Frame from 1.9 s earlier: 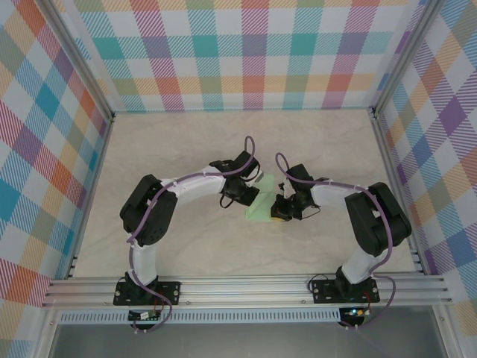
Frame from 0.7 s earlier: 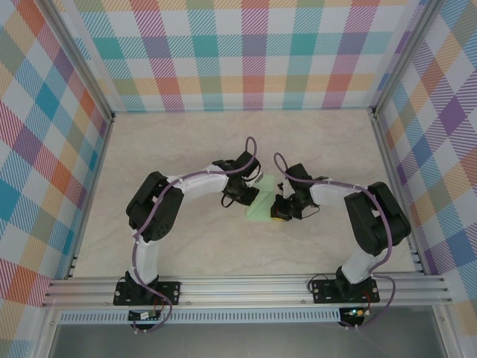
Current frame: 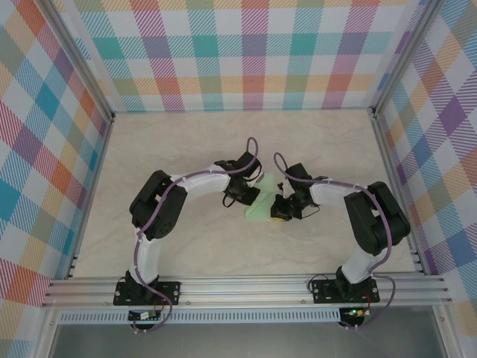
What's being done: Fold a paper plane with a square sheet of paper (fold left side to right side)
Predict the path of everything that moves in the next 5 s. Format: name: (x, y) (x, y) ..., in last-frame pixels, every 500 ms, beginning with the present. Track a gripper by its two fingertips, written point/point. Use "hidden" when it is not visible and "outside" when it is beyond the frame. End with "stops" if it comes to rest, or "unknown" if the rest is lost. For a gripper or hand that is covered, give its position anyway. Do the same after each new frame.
robot's left gripper: (249, 200)/(249, 200) (249, 201)/(249, 201) (249, 201)/(249, 201) (249, 201)/(249, 201) (249, 200)/(249, 200) (249, 200)/(249, 200) (248, 200)/(248, 200) (247, 199)/(249, 200) (243, 193)/(251, 196) (255, 211)/(261, 212) (255, 213)/(260, 215)
robot's right gripper: (272, 218)/(272, 218) (272, 218)/(272, 218) (270, 216)/(271, 217) (262, 199)/(262, 199) (257, 198)/(257, 198) (258, 200)/(259, 200) stops

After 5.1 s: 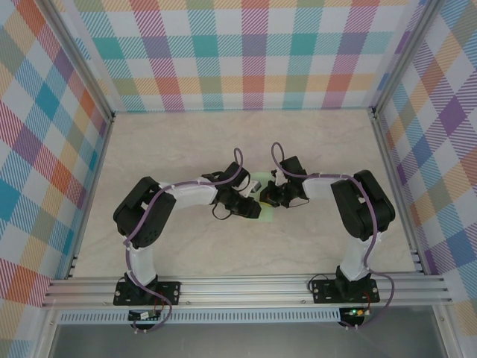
robot's left gripper: (253, 214)/(258, 216) (251, 215)/(256, 216) (250, 216)/(252, 216) (251, 216)/(251, 216) (251, 216)/(251, 216) (251, 216)/(251, 216) (251, 216)/(251, 216) (251, 216)/(251, 216) (251, 216)/(251, 216) (248, 216)/(248, 216) (239, 221)/(239, 221)
robot's right gripper: (260, 201)/(260, 201) (260, 201)/(260, 201) (260, 201)/(260, 201) (259, 198)/(259, 198) (254, 209)/(254, 209) (255, 209)/(255, 209) (262, 203)/(262, 203) (273, 197)/(273, 197) (263, 195)/(263, 195) (262, 199)/(263, 199) (262, 199)/(262, 199)

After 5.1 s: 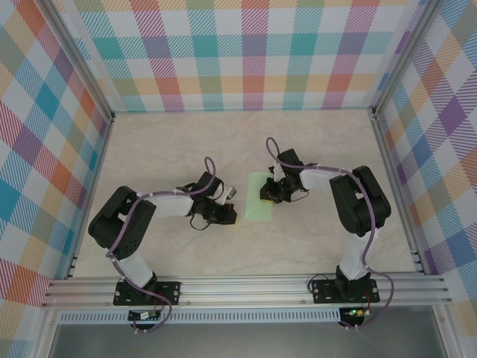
light green paper: (259, 197) (261, 195) (260, 195) (258, 194) (258, 195) (258, 194) (260, 182) (264, 140) (259, 132) (260, 137) (271, 131)
robot's left gripper: (235, 221)/(236, 221) (238, 200)/(246, 200) (248, 196)/(249, 196) (244, 195)/(244, 195) (244, 194)/(244, 194) (244, 194)/(244, 194) (224, 181)/(238, 178) (233, 154)/(241, 150) (248, 153)/(251, 152) (246, 153)/(250, 151) (237, 147)/(241, 148)
robot's right gripper: (261, 199)/(263, 199) (270, 179)/(282, 183) (271, 195)/(284, 200) (258, 194)/(270, 200) (258, 188)/(270, 194) (256, 192)/(266, 197) (263, 182)/(263, 182) (264, 144)/(264, 144) (262, 142)/(262, 142) (264, 145)/(264, 145) (275, 141)/(275, 141)

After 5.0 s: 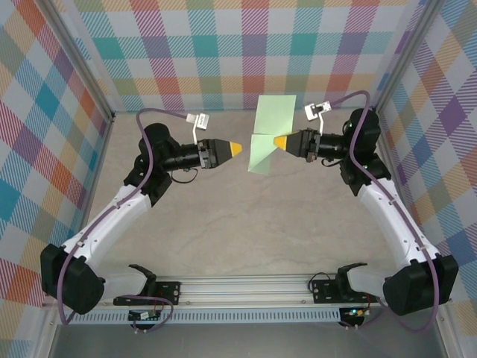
light green paper: (271, 131) (259, 132) (258, 136) (256, 147) (252, 165) (242, 184) (242, 194) (242, 196) (243, 198) stops
robot's left gripper: (237, 147)/(241, 148) (250, 151)/(251, 156) (254, 153)/(254, 156) (254, 157)/(255, 158) (249, 181)/(249, 181) (231, 193)/(232, 194) (243, 204)/(251, 210) (241, 191)/(256, 193) (218, 195)/(231, 189) (226, 196)/(236, 190) (233, 201)/(240, 197)
robot's right gripper: (275, 141)/(275, 141) (265, 143)/(265, 143) (263, 144)/(263, 143) (265, 146)/(266, 143) (295, 170)/(322, 173) (317, 182)/(346, 188) (322, 185)/(350, 192) (303, 185)/(326, 193) (253, 177)/(269, 185) (245, 173)/(260, 180) (245, 174)/(260, 181)

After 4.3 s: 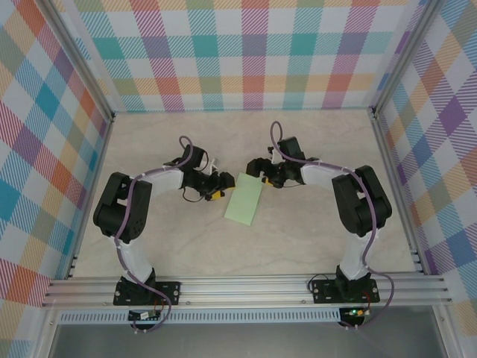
robot's left gripper: (225, 195)/(236, 188) (230, 201)/(240, 195) (235, 201)/(237, 200) (240, 202)/(240, 201) (240, 202)/(241, 202) (240, 202)/(241, 202) (231, 205)/(241, 199) (242, 171)/(245, 170) (252, 187)/(254, 186) (249, 190)/(251, 190) (250, 190)/(251, 190)
robot's right gripper: (247, 173)/(261, 180) (245, 174)/(260, 181) (248, 174)/(265, 179) (240, 220)/(257, 207) (228, 227)/(242, 208) (234, 217)/(237, 213) (241, 215)/(241, 215) (243, 217)/(243, 217) (243, 218)/(243, 218) (245, 216)/(245, 216) (251, 208)/(251, 208)

